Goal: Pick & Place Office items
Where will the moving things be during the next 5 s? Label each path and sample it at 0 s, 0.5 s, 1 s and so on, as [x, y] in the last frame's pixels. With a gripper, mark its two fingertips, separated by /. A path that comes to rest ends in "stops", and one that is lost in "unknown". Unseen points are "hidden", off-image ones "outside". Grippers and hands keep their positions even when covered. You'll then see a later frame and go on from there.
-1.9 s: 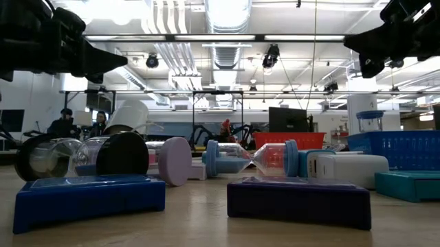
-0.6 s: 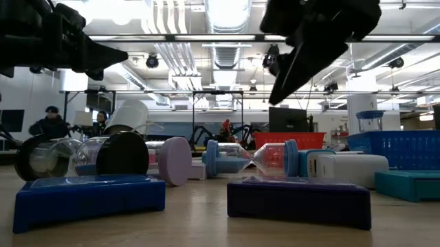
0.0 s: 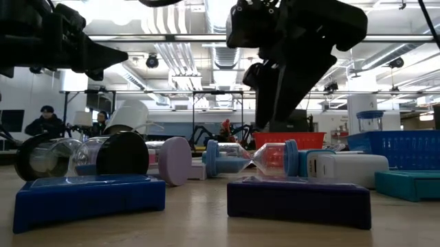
light blue hourglass: [252, 158] [252, 158] [254, 148] [247, 41] [272, 63] [276, 77] [277, 80] [276, 78] [275, 75] stops
robot's left gripper: [128, 56]/[127, 56] [128, 56]/[127, 56] [128, 57]/[127, 56] [128, 57]/[127, 56] [131, 43]/[131, 43] [176, 37]/[174, 35] [233, 44]/[230, 39] [255, 52]/[251, 48] [259, 59]/[253, 55] stops
robot's right gripper: [278, 120]/[261, 126] [285, 165]/[268, 164] [279, 154]/[269, 154] [264, 55]/[257, 64] [280, 80]/[278, 81] [284, 97]/[282, 96] [285, 97]/[283, 96] [283, 94]/[281, 93] [281, 91]/[280, 91] [280, 90]/[279, 90] [279, 89]/[277, 88]

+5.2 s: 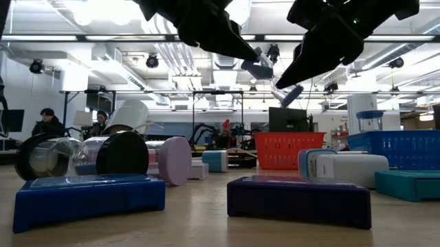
light blue hourglass: [272, 78] [267, 55] [258, 3] hidden hidden hidden hidden hidden hidden [362, 3] [359, 16]
robot's left gripper: [258, 58]/[254, 58] [252, 37]/[248, 35] outside outside outside outside outside outside [137, 19]/[136, 18] [137, 23]/[137, 23] [137, 23]/[137, 23]
robot's right gripper: [278, 87]/[276, 86] [288, 66]/[285, 68] outside/[307, 12] outside outside outside outside outside outside outside/[369, 9] [386, 8]/[365, 24]

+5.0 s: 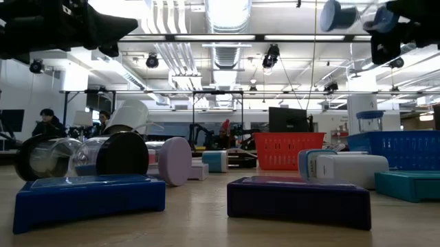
light blue hourglass: [359, 16] [349, 27] [374, 49] [391, 75] [403, 104] [404, 127] [402, 137] stops
robot's right gripper: [386, 8]/[365, 24] [366, 13]/[357, 25] [385, 36]/[376, 43] [416, 48]/[403, 57] [410, 90]/[404, 92] [407, 111]/[403, 112] [405, 123]/[402, 123] [405, 126]/[400, 125] [398, 112]/[392, 112] [332, 5]/[327, 15] outside

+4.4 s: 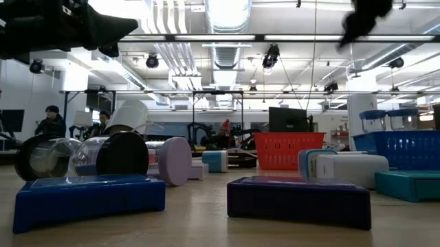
robot's left gripper: [137, 24]/[137, 23] [137, 25]/[137, 25] [137, 27]/[137, 27] [136, 32]/[136, 32] [135, 38]/[134, 38] [135, 39]/[134, 39] [135, 37]/[135, 36] [135, 37]/[135, 36] [135, 38]/[135, 37] stops
robot's right gripper: [339, 36]/[334, 45] outside outside [375, 8]/[375, 8] [361, 28]/[361, 28] [356, 37]/[356, 37] [324, 31]/[321, 35] [274, 54]/[264, 55] [233, 99]/[219, 100] [232, 148]/[217, 149] [235, 162]/[222, 160]

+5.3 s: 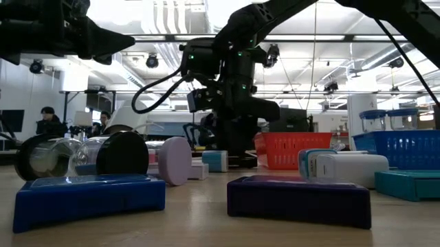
dark staple remover: [241, 160] [230, 102] hidden hidden [335, 15] [317, 45] [294, 96] [285, 134] [287, 158] stops
robot's right gripper: [232, 165]/[225, 164] [221, 92]/[216, 95] outside outside outside/[328, 3] [314, 32]/[309, 40] [280, 95]/[278, 100] [274, 134]/[273, 135] [276, 153]/[274, 152] [263, 103]/[261, 108] outside

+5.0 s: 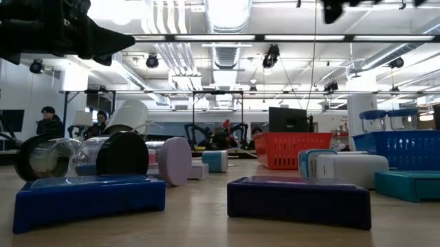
teal and white charger: [215, 161] [215, 161] [215, 161] [215, 161] [215, 161] [215, 161] [216, 160] [219, 86] [172, 28] [135, 29] [122, 38]
robot's left gripper: [135, 41]/[134, 40] [135, 41]/[134, 40] [158, 67]/[158, 67] [199, 114]/[198, 112] [220, 140]/[215, 136] [220, 165]/[211, 164] [219, 163]/[214, 162] [229, 98]/[223, 94] [176, 20]/[169, 12] [135, 32]/[131, 25] [126, 42]/[121, 35]
robot's right gripper: outside [347, 8]/[347, 8] [348, 17]/[348, 17] [350, 19]/[350, 19] [349, 22]/[349, 22] [349, 23]/[349, 23] [348, 24]/[348, 24] stops

